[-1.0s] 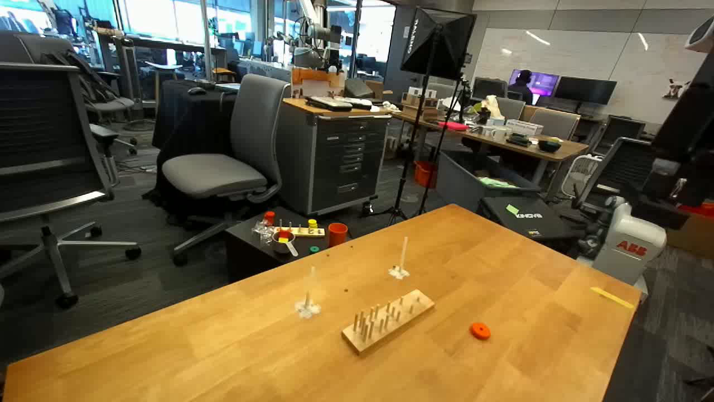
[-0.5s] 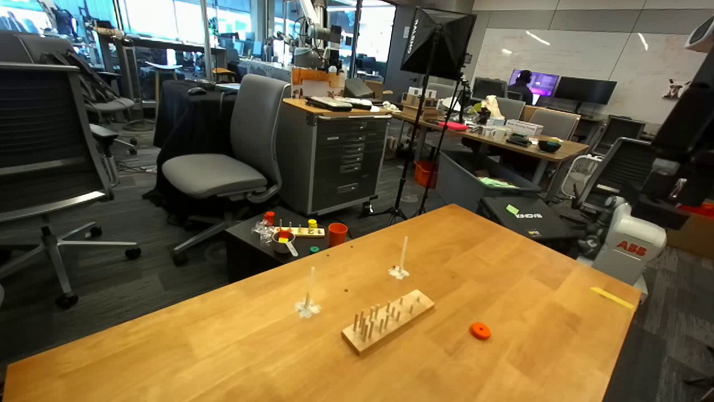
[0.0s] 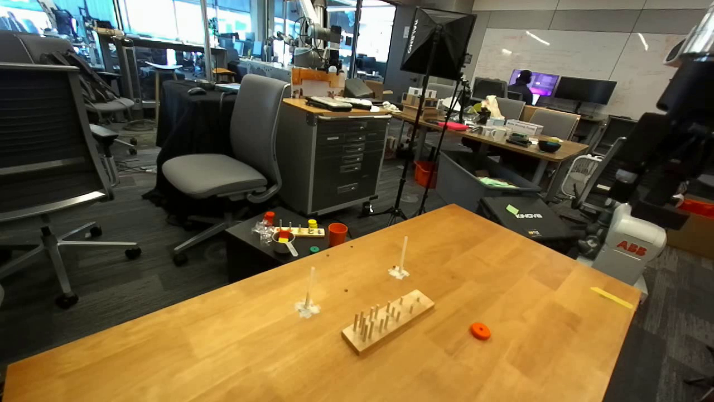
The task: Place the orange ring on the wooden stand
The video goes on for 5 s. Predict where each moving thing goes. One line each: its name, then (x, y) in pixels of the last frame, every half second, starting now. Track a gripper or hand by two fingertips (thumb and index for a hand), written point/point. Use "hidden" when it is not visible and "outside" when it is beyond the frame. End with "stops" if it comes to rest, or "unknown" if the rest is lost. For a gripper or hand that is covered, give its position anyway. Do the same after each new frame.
orange ring: (480, 331) (480, 331) (480, 331) (480, 331) (480, 331) (480, 331) (479, 330) (475, 329) (474, 316) (450, 291) (429, 292)
white VR controller: hidden hidden hidden hidden (711, 319) (707, 327) (710, 323) (712, 311) hidden (702, 283) (689, 291)
human hand: outside outside outside outside outside outside outside outside outside (707, 294)/(683, 290) (692, 297)/(666, 296)
gripper: (653, 202)/(619, 199) (585, 231)/(549, 233) (557, 251)/(521, 254) (565, 280)/(528, 286) (554, 310)/(517, 318) (512, 317)/(476, 323) (491, 324)/(457, 329) (479, 326)/(463, 327) (479, 314)/(462, 313) (456, 288)/(439, 286) (434, 288)/(418, 285)

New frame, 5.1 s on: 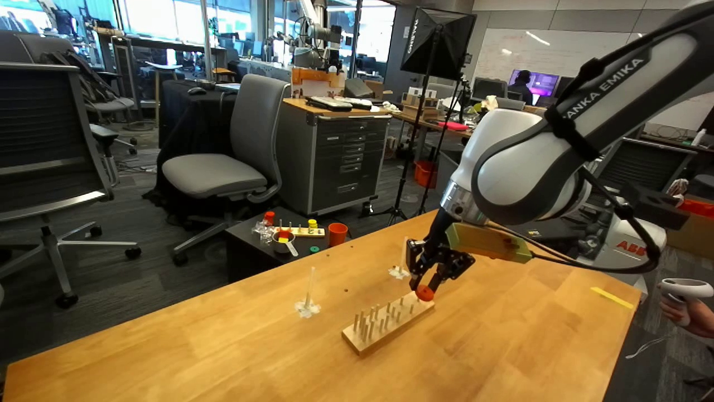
orange ring: (424, 293) (416, 297) (409, 301) (411, 301) (413, 301) (412, 304) (411, 307) (409, 312) stops
gripper: (430, 291)/(413, 288) (416, 295)/(400, 293) (414, 301)/(398, 299) (417, 300)/(401, 298) (418, 300)/(403, 298) (417, 301)/(401, 299) (416, 305)/(400, 303) (421, 306)/(395, 304) (426, 294)/(388, 289) (466, 287)/(423, 284) (537, 283)/(491, 281)

